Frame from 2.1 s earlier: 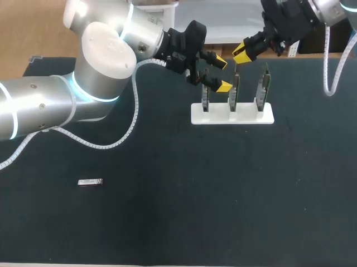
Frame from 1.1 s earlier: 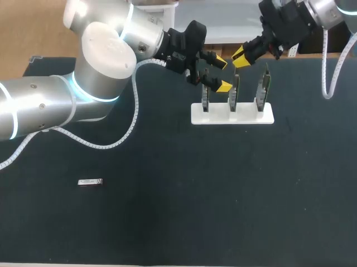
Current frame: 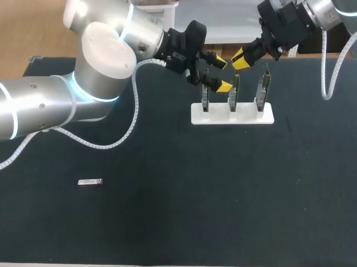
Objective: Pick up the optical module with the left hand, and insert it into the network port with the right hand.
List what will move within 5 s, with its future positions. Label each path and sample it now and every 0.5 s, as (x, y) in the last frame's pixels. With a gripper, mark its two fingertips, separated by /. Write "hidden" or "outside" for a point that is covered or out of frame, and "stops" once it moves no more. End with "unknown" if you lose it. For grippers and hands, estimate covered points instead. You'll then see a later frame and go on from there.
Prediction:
silver optical module: (236, 69) (236, 69) (237, 68) (237, 68) (237, 68) (237, 68) (237, 69) (237, 72) (236, 77) stops
robot's right gripper: (235, 65)/(234, 62) (235, 67)/(233, 61) (236, 68)/(233, 49) (244, 59)/(239, 41) (241, 52)/(239, 47) (238, 53)/(238, 53) (237, 55)/(237, 55) (236, 61)/(236, 60) (235, 65)/(235, 65) (235, 67)/(235, 67) (235, 64)/(235, 63)

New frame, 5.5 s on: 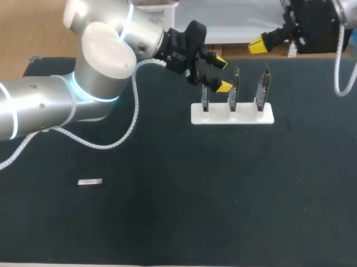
robot's left gripper: (225, 66)/(229, 87) (225, 66)/(229, 87) (225, 66)/(229, 87) (225, 66)/(229, 87) (225, 66)/(229, 87) (225, 66)/(229, 87) (225, 66)/(229, 87) (219, 52)/(222, 75) (183, 33)/(187, 61) (119, 69)/(124, 100) (79, 119)/(81, 153)
robot's right gripper: (252, 49)/(252, 49) (279, 53)/(279, 53) (286, 61)/(286, 61) (283, 62)/(283, 62) (283, 62)/(282, 62) (284, 68)/(279, 56) (285, 72)/(278, 54) stops

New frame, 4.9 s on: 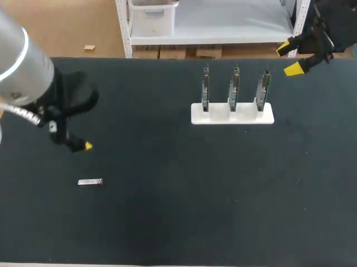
silver optical module: (90, 182) (90, 182) (90, 182) (90, 182) (90, 182) (90, 183) (90, 183) (93, 187) (96, 154) (90, 96) (128, 46)
robot's left gripper: (84, 111)/(87, 145) (76, 140)/(73, 174) (82, 157)/(78, 189) (87, 164)/(85, 196) (84, 170)/(83, 201) (82, 175)/(81, 205) (82, 185)/(80, 202) (82, 190)/(82, 194) (86, 160)/(87, 164) (81, 106)/(84, 109) (125, 51)/(127, 55)

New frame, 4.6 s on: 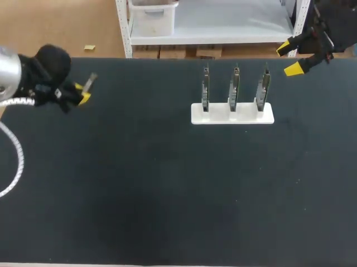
silver optical module: (89, 84) (138, 36) (189, 22) (234, 23) (251, 29) (256, 32) (261, 34) (266, 36) (270, 39) (272, 42) (272, 42)
robot's left gripper: (84, 93)/(87, 96) (136, 43)/(138, 47) (192, 25)/(193, 29) (237, 32)/(237, 36) (255, 39)/(255, 42) (256, 42)/(257, 46) (263, 43)/(263, 46) (267, 47)/(268, 50) (271, 51)/(271, 54) (272, 53)/(272, 56) (271, 54)/(272, 57)

